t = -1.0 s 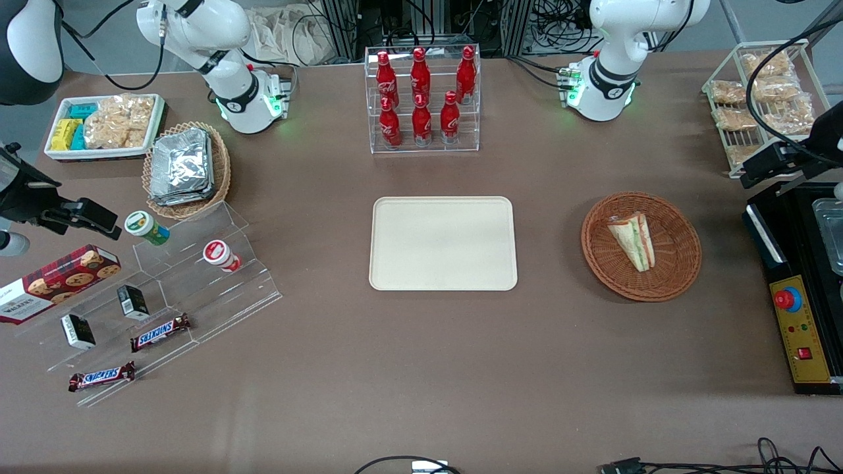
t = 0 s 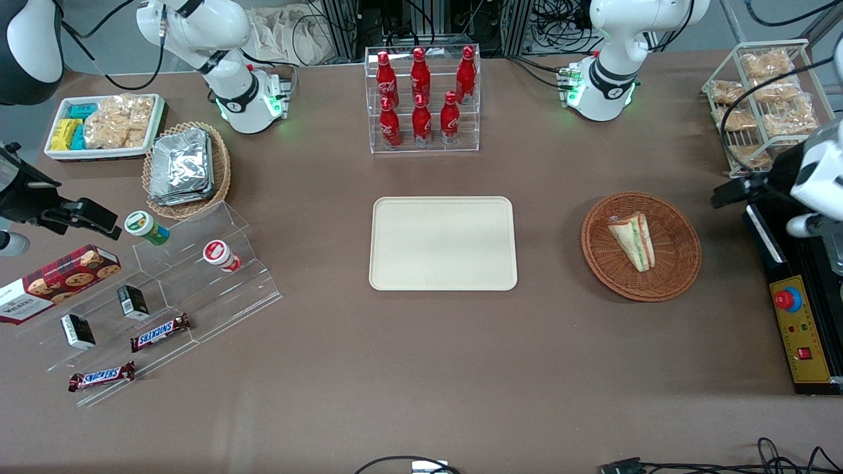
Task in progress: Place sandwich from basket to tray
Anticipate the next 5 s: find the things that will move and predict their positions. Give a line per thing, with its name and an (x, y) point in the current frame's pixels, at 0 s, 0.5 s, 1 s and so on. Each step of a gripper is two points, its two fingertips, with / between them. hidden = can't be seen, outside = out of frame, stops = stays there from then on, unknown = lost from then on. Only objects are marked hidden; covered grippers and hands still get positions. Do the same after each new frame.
wrapped triangular sandwich: (635, 241) (635, 241) (635, 241) (635, 241) (635, 241) (645, 230) (641, 211) (611, 193) hidden (499, 246) (495, 250)
gripper: (715, 204)/(764, 195) (670, 239)/(708, 227) (634, 241)/(667, 228) (620, 242)/(651, 229) (619, 240)/(646, 230) (630, 232)/(642, 227) (686, 193)/(694, 191) (642, 175)/(652, 174) (518, 188)/(527, 188) (491, 227)/(498, 227) (490, 242)/(495, 242)

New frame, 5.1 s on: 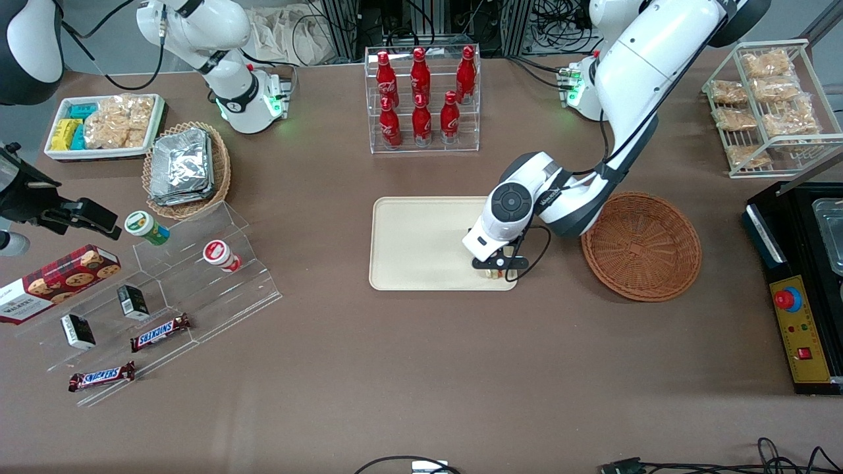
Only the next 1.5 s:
gripper: (489, 242)/(495, 242) (486, 241)/(512, 240) (529, 216)/(572, 209) (677, 197)/(726, 191)

